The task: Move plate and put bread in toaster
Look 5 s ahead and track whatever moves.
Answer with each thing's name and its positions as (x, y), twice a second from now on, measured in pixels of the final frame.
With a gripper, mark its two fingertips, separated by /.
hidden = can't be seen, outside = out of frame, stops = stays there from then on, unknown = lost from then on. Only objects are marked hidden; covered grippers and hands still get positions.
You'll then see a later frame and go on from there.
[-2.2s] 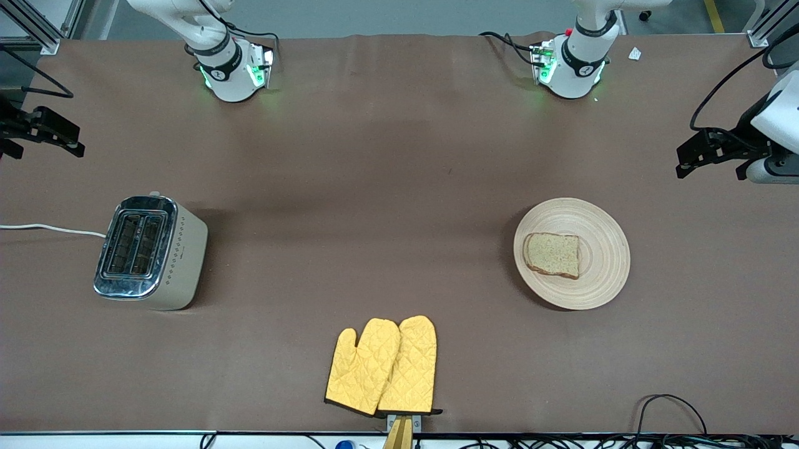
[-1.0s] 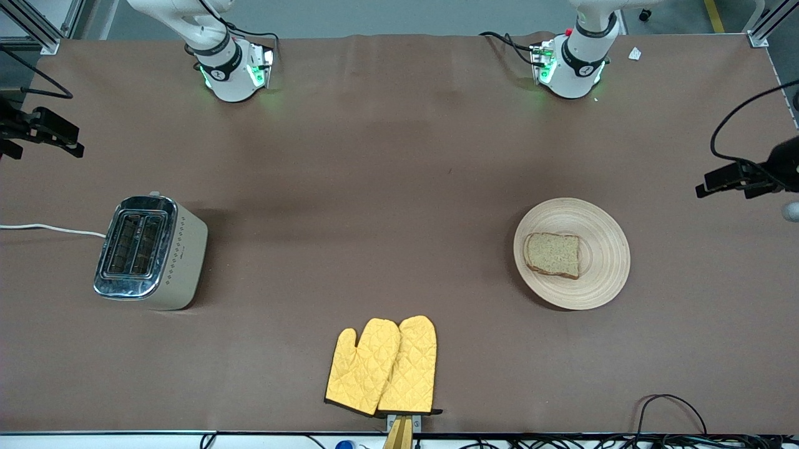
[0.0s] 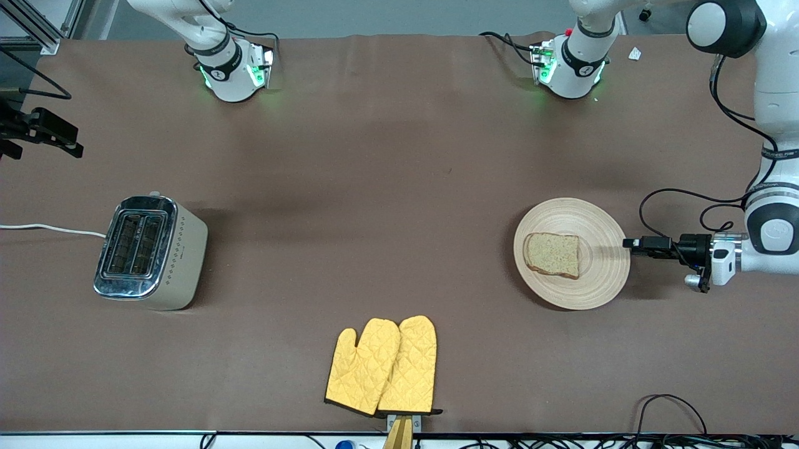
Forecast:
round wooden plate: (572, 253) (572, 253) (569, 252) (547, 245) (471, 254) (386, 260) (347, 262) (337, 262) (330, 262) stops
slice of bread: (553, 254) (553, 254) (551, 251) (530, 238) (454, 246) (370, 254) (332, 257) (323, 257) stops
robot's left gripper: (624, 244)/(632, 250) (620, 247)/(628, 255) (614, 249)/(617, 254) (594, 254)/(594, 256) (521, 262)/(522, 263) (420, 265)/(422, 266) (380, 259)/(382, 260) (374, 261)/(380, 263) (402, 282)/(420, 287) (466, 286)/(485, 292) (538, 263)/(569, 274)
robot's right gripper: (23, 154)/(79, 153) (23, 154)/(79, 153) (22, 154)/(79, 153) (20, 154)/(76, 153) (39, 169)/(92, 165) (109, 212)/(154, 213) (169, 249)/(209, 254) (213, 259)/(249, 268) (255, 256)/(287, 266) (271, 245)/(303, 254) (280, 246)/(299, 252)

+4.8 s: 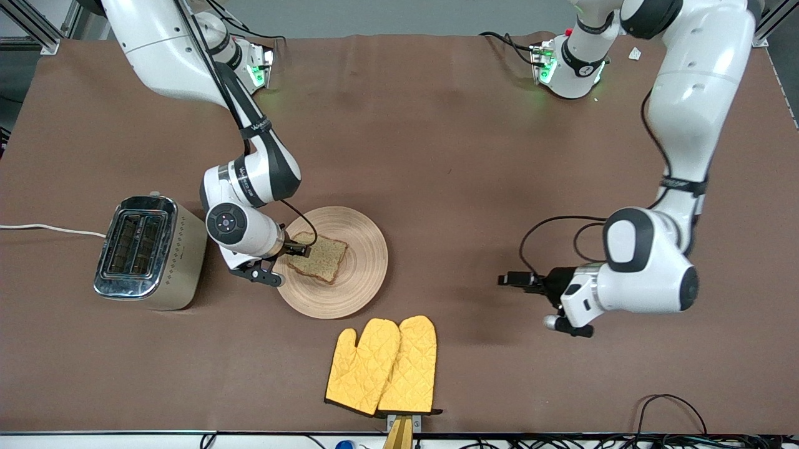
slice of bread: (317, 257) (317, 257) (317, 257) (317, 257) (317, 257) (317, 257) (314, 259) (293, 252) hidden hidden hidden
robot's left gripper: (500, 280)/(525, 287) (586, 235)/(624, 249) (646, 185)/(697, 195) (651, 182)/(705, 190) (674, 175)/(731, 177) (677, 162)/(731, 162) stops
robot's right gripper: (277, 245)/(303, 252) (281, 246)/(299, 251) (282, 245)/(300, 250) (288, 246)/(297, 249) (289, 247)/(296, 249) (292, 247)/(293, 248) (289, 249)/(291, 250) (266, 238)/(268, 238) (210, 224)/(212, 224) (175, 209)/(177, 210) (131, 217)/(133, 217)

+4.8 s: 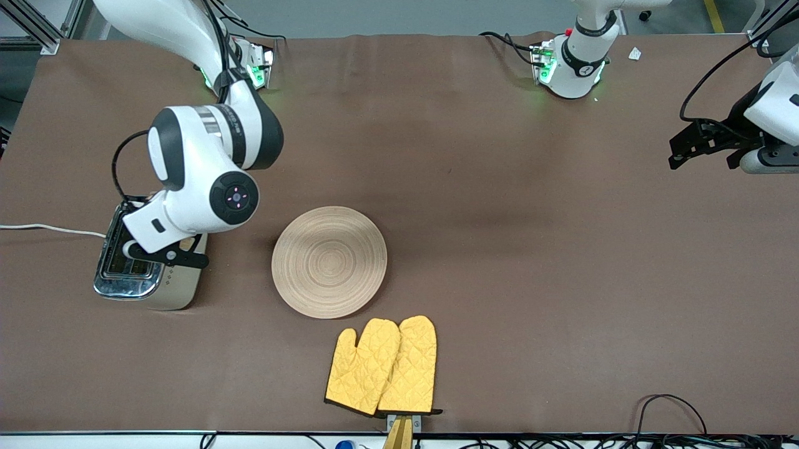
robot's right gripper: (147, 214)/(149, 214) (106, 222)/(108, 222) (95, 230)/(97, 230) (102, 233)/(104, 233) (106, 230)/(108, 230) (104, 225)/(106, 226) (104, 221)/(105, 221) (106, 221)/(107, 222) (115, 242)/(117, 242) (130, 245)/(132, 245) (119, 247)/(153, 251)

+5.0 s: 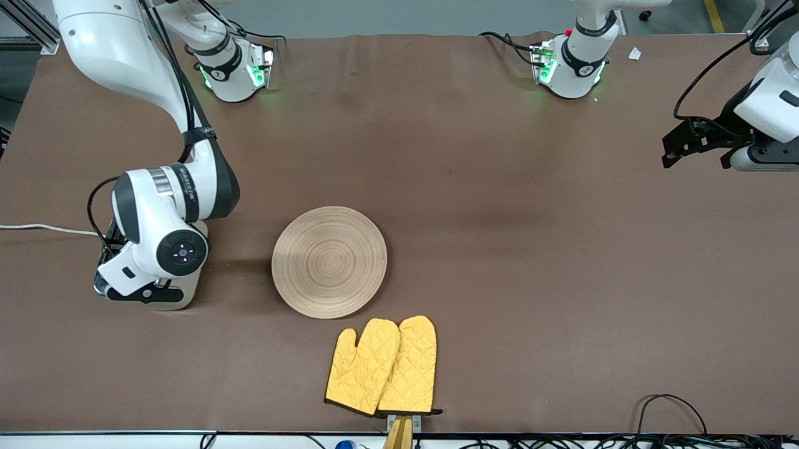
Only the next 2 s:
robot's right gripper: (119, 247)/(151, 250) (106, 225)/(159, 235) (81, 176)/(136, 191) (24, 151)/(78, 163) (12, 156)/(64, 160)

